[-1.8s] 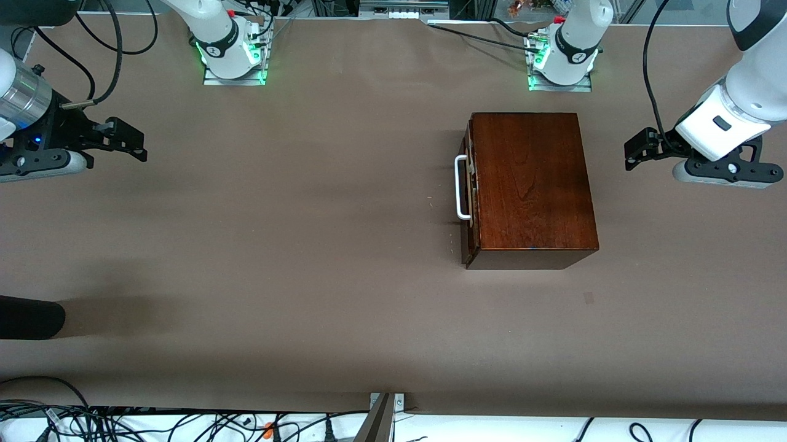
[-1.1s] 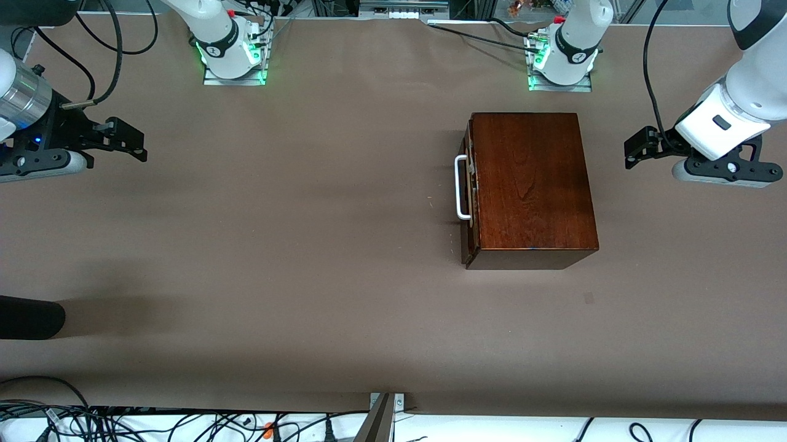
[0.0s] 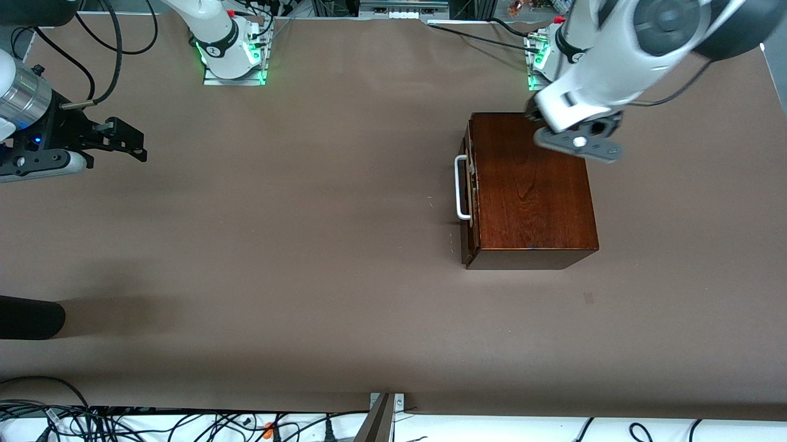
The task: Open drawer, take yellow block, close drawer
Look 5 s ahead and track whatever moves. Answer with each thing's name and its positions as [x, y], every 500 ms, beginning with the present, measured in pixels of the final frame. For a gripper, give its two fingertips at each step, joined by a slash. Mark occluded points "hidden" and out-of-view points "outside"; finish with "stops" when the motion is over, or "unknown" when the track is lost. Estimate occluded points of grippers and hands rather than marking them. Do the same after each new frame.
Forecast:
wooden drawer with white handle: [521, 189] [521, 189] [521, 189] [521, 189] [521, 189] [509, 189] [496, 189] [490, 189] stops
robot's left gripper: [537, 122]/[582, 134] [462, 154]/[502, 161] [428, 168]/[465, 172] [429, 181]/[464, 186] [425, 176]/[458, 181] [419, 176]/[452, 182] [400, 175]/[433, 182] [391, 175]/[425, 182] [380, 172]/[415, 180] [411, 171]/[450, 177] [511, 182]/[558, 190]
robot's right gripper: [94, 164]/[143, 158] [94, 164]/[143, 158] [94, 164]/[143, 158] [95, 164]/[143, 158] [95, 163]/[144, 157] [95, 163]/[144, 157] [95, 163]/[144, 157] [93, 163]/[141, 157] [92, 163]/[141, 157] [92, 163]/[141, 157] [126, 160]/[174, 150]

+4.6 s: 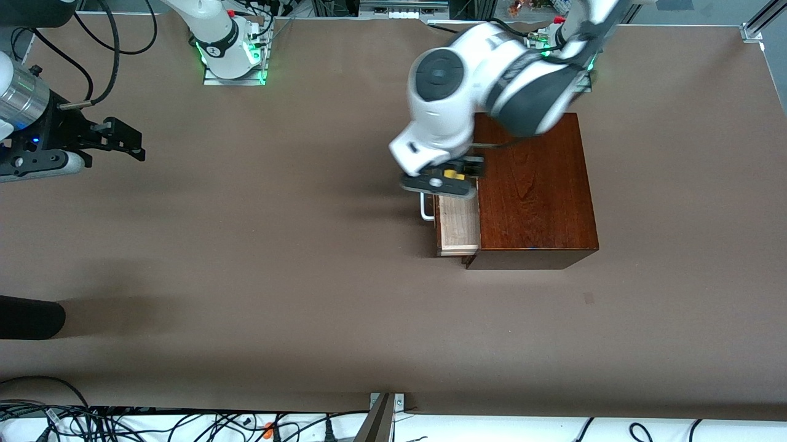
robot's left gripper: [425, 171]/[465, 178] [531, 182]/[578, 191] [622, 171]/[672, 180] [634, 160]/[683, 167] stops
robot's right gripper: [93, 163]/[142, 157] [139, 161]/[187, 149] [257, 174]/[295, 151] [379, 159]/[403, 126] [449, 173]/[460, 142] [452, 176]/[460, 147] [450, 181]/[456, 152] stops

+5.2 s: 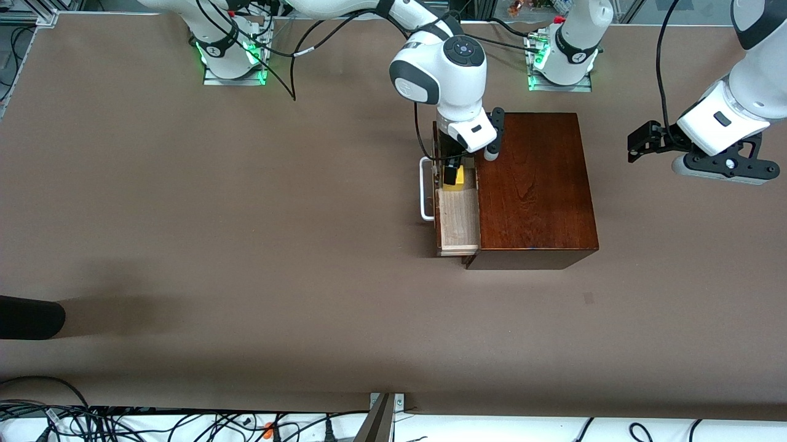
yellow block: [454, 177] [454, 177] [454, 177] [454, 177] [454, 177] [453, 173] [448, 153] [359, 193] [237, 255] [211, 255] [215, 240]
robot's left gripper: [632, 158]/[680, 165] [632, 158]/[680, 165] [632, 157]/[680, 164] [632, 157]/[680, 164] [632, 157]/[680, 164] [632, 157]/[680, 164] [631, 157]/[680, 164] [613, 149]/[660, 159] [517, 121]/[555, 143] [440, 127]/[465, 161] [390, 134]/[399, 170]
robot's right gripper: [450, 184]/[456, 156] [447, 182]/[453, 153] [452, 182]/[456, 153] [450, 191]/[453, 162] [451, 192]/[453, 167] [452, 187]/[454, 170] [450, 163]/[456, 144] [341, 211]/[359, 191] [211, 262]/[236, 246] [194, 259]/[217, 249] [203, 242]/[223, 238]

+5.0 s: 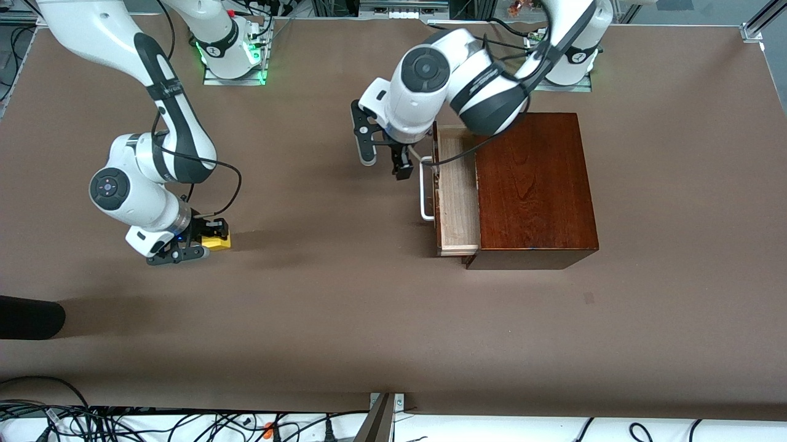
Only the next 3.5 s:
wooden drawer with white handle: [487, 189] [487, 189] [491, 189] [518, 189] stops
robot's left gripper: [389, 136]/[398, 171] [400, 159]/[396, 192] [417, 168]/[412, 199] [453, 176]/[450, 210] [448, 169]/[448, 204] [485, 142]/[503, 180] [585, 157]/[621, 188] [632, 174]/[683, 180]
robot's right gripper: [203, 241]/[222, 238] [201, 236]/[220, 234] [177, 242]/[211, 239] [129, 192]/[173, 187] [98, 153]/[148, 150] [95, 156]/[145, 154] [97, 167]/[147, 165] [98, 170]/[148, 168]

